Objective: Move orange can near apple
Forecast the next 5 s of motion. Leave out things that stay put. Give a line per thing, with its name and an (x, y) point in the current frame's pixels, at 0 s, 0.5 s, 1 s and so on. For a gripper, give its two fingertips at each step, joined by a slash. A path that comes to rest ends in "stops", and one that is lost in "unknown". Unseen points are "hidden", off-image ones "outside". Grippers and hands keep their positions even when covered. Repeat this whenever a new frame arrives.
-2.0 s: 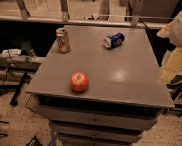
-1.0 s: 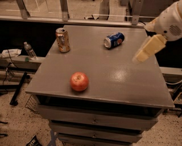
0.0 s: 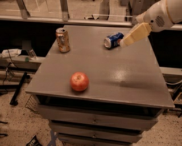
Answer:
orange can: (63, 40) (63, 40) (63, 40) (63, 40) (63, 40) (63, 40) (63, 40) (63, 40) (62, 40) (65, 38) (69, 35)
robot gripper: (121, 45)/(122, 40) (105, 41)/(106, 36) (86, 37)/(88, 32) (73, 39)/(76, 33) (66, 43)/(69, 34) (61, 44)/(64, 34) (57, 44)/(60, 34) (56, 44)/(59, 35) (55, 42)/(58, 36) (59, 39)/(61, 33) (63, 36)/(65, 31)

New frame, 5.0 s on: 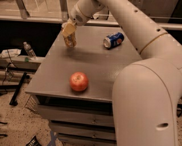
orange can: (69, 35) (77, 35) (82, 42) (86, 50) (88, 56) (87, 60) (86, 62) (86, 62) (86, 62) (84, 64) (84, 64)
robot gripper: (63, 36)/(65, 31) (71, 36)/(72, 31) (76, 42)/(78, 37) (80, 49)/(81, 44) (82, 56)/(83, 50) (80, 60)/(82, 54) (80, 61)/(81, 55) (79, 62)/(80, 56) (79, 62)/(80, 56) (77, 66)/(79, 55) (76, 70)/(79, 54)

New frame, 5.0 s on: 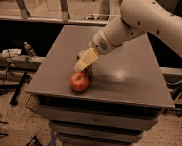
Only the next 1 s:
robot gripper: (76, 70)/(79, 54) (91, 70)/(92, 55) (114, 71)/(113, 56)

